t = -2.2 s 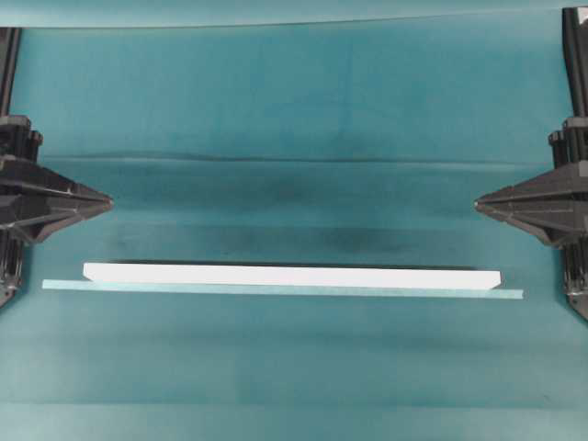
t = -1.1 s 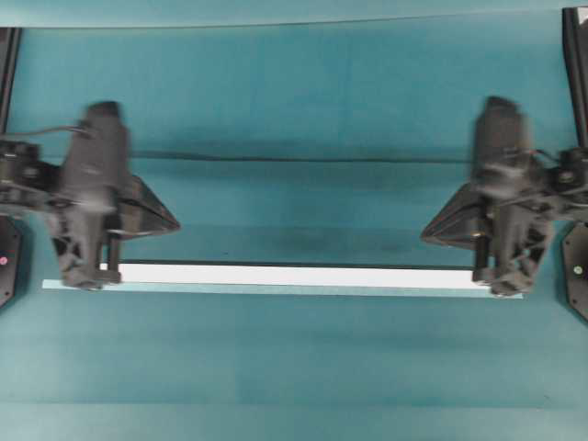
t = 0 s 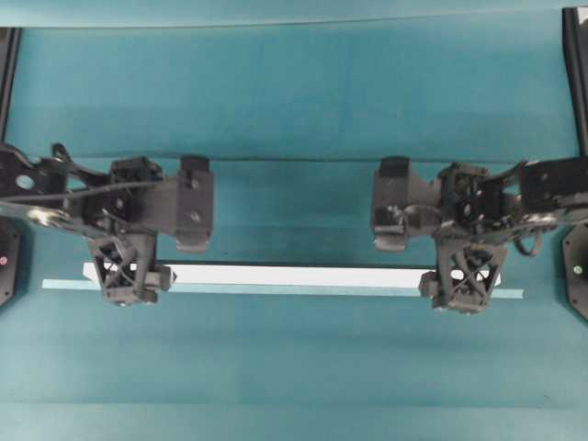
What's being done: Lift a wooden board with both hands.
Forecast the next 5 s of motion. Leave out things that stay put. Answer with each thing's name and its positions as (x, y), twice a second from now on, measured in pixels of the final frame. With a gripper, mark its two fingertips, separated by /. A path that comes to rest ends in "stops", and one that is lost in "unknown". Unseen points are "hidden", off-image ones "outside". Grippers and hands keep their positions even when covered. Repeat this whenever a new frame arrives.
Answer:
long white wooden board: (292, 277) (292, 277) (292, 277) (292, 277) (290, 274) (287, 270) (285, 249) (289, 225) (288, 201) (290, 184) (292, 185)
left gripper: (177, 217)/(175, 277) (189, 238)/(187, 289) (190, 244)/(188, 293) (190, 254)/(189, 286) (188, 257)/(187, 282) (186, 258)/(185, 278) (167, 235)/(166, 259) (156, 211)/(155, 238) (141, 185)/(140, 216) (127, 165)/(126, 199) (133, 167)/(132, 200)
right gripper: (420, 223)/(419, 284) (403, 245)/(402, 299) (400, 252)/(399, 302) (398, 262)/(398, 294) (395, 263)/(395, 288) (392, 262)/(391, 282) (403, 239)/(402, 264) (417, 213)/(416, 240) (430, 188)/(429, 219) (441, 169)/(440, 203) (440, 171)/(440, 204)

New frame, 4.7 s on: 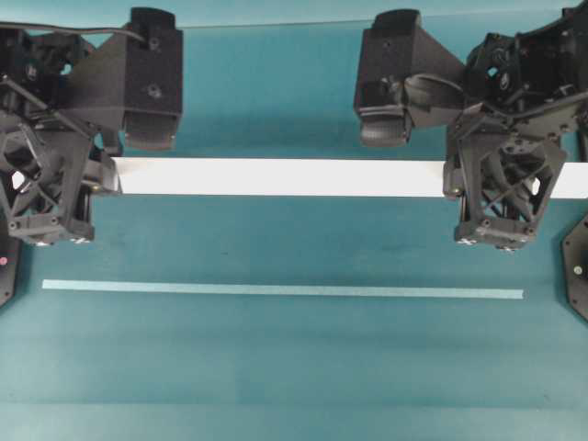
long white wooden board: (290, 177) (294, 191) (297, 205) (300, 219) (297, 245) (293, 263) (293, 268) stops
left gripper: (121, 158)/(120, 193) (141, 174)/(140, 205) (160, 190)/(159, 218) (180, 206)/(179, 230) (190, 233)/(189, 254) (196, 252)/(195, 271) (196, 257)/(195, 276) (197, 260)/(196, 279) stops
right gripper: (445, 162)/(444, 197) (437, 178)/(436, 210) (430, 193)/(429, 223) (423, 209)/(422, 236) (404, 237)/(404, 259) (391, 255)/(390, 275) (389, 262)/(388, 282) (388, 266)/(387, 286) stops

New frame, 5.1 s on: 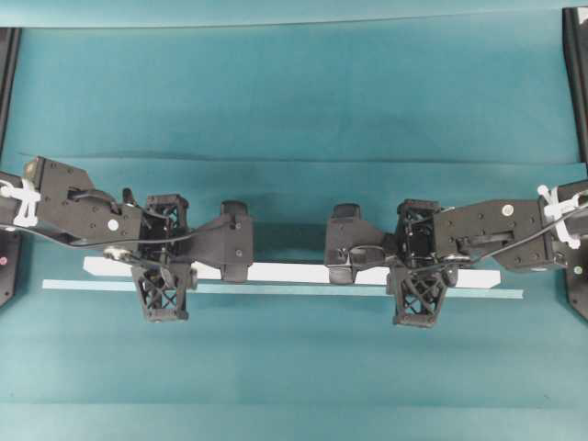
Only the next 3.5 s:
left gripper: (197, 258)/(196, 282) (197, 252)/(196, 304) (191, 242)/(188, 296) (188, 221)/(186, 278) (182, 214)/(180, 269) (179, 200)/(177, 259) (169, 173)/(166, 238) (145, 162)/(140, 229)
right gripper: (388, 264)/(387, 289) (380, 241)/(378, 293) (388, 229)/(386, 283) (400, 206)/(398, 264) (412, 197)/(407, 255) (427, 187)/(423, 247) (434, 167)/(429, 230) (445, 154)/(439, 216)

